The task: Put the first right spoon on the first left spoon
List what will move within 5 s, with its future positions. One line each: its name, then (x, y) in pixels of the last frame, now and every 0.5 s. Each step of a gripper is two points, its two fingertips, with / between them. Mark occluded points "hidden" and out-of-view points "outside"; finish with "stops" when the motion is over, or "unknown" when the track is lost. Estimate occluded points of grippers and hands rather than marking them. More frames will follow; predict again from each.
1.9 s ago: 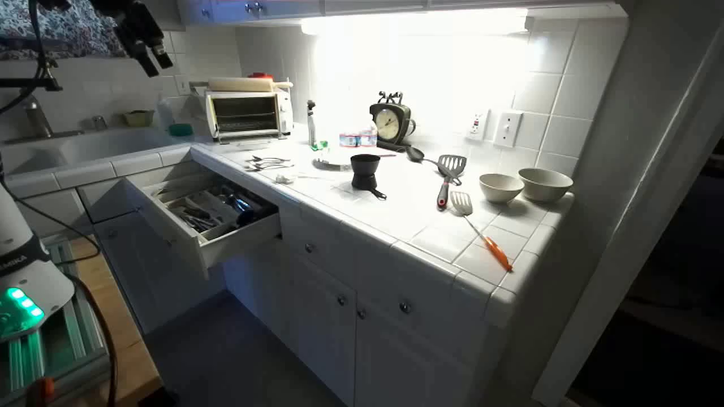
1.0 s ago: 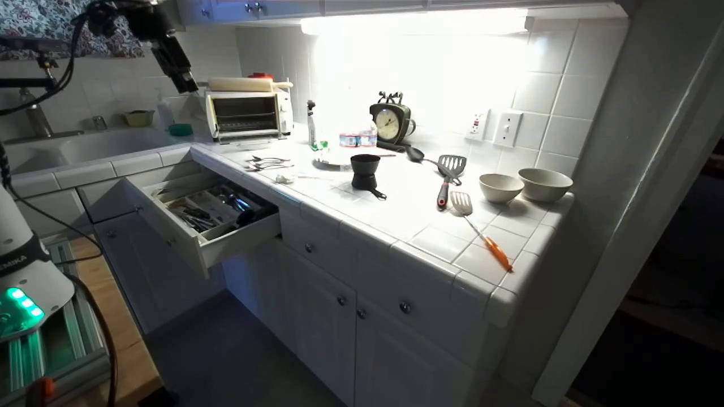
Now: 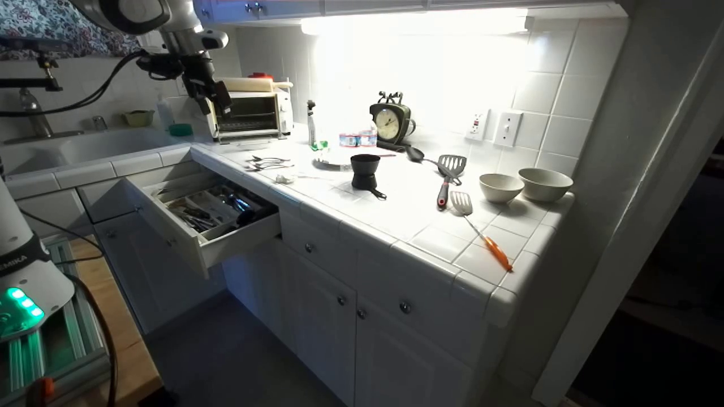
gripper: (229, 121)/(210, 114) (230, 127)/(217, 120) (239, 140)/(234, 133) (251, 145)/(245, 139) (252, 151)/(251, 144) (262, 160)/(259, 149) (271, 165)/(265, 154) (274, 168)/(269, 160) (277, 168)/(275, 166) (274, 167)/(274, 166) (266, 160)/(266, 159)

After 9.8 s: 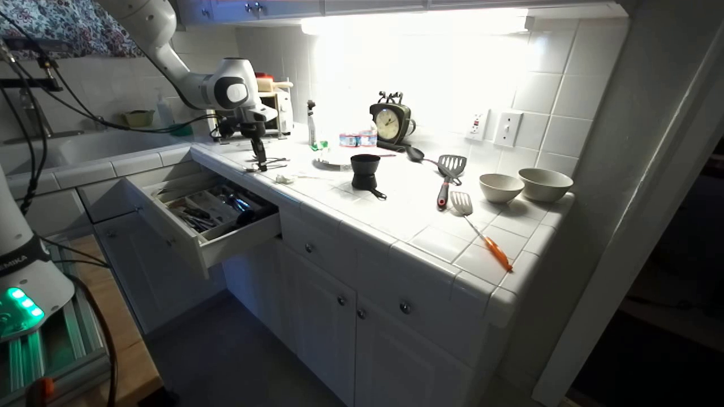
metal spoon: (265, 168) (265, 168) (265, 168) (266, 166) (267, 161) (264, 156) (261, 150) (265, 152) stops
gripper: (265, 170)/(264, 168) (265, 169)/(264, 169) (266, 169)/(265, 168) (266, 168)/(266, 167) (268, 163)/(267, 162) (264, 157)/(264, 156) (261, 152)/(261, 151) (265, 153)/(265, 152) stops

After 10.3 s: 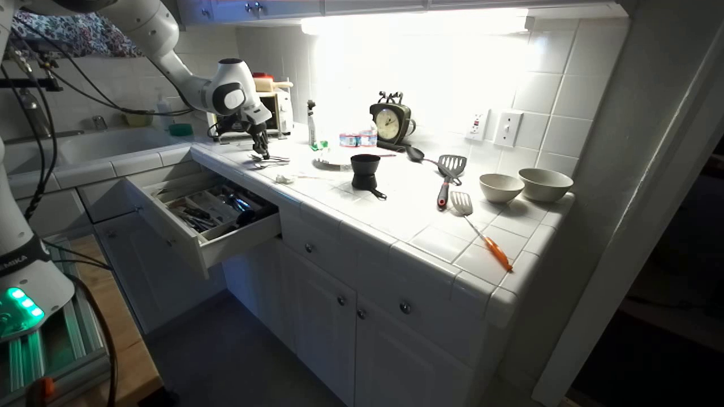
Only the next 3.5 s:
gripper: (267, 158)/(268, 157) (267, 159)/(268, 158) (267, 159)/(268, 158) (268, 159)/(268, 158) (267, 162)/(269, 156) (265, 163)/(269, 152) (261, 152)/(263, 142) (261, 141)/(254, 133)

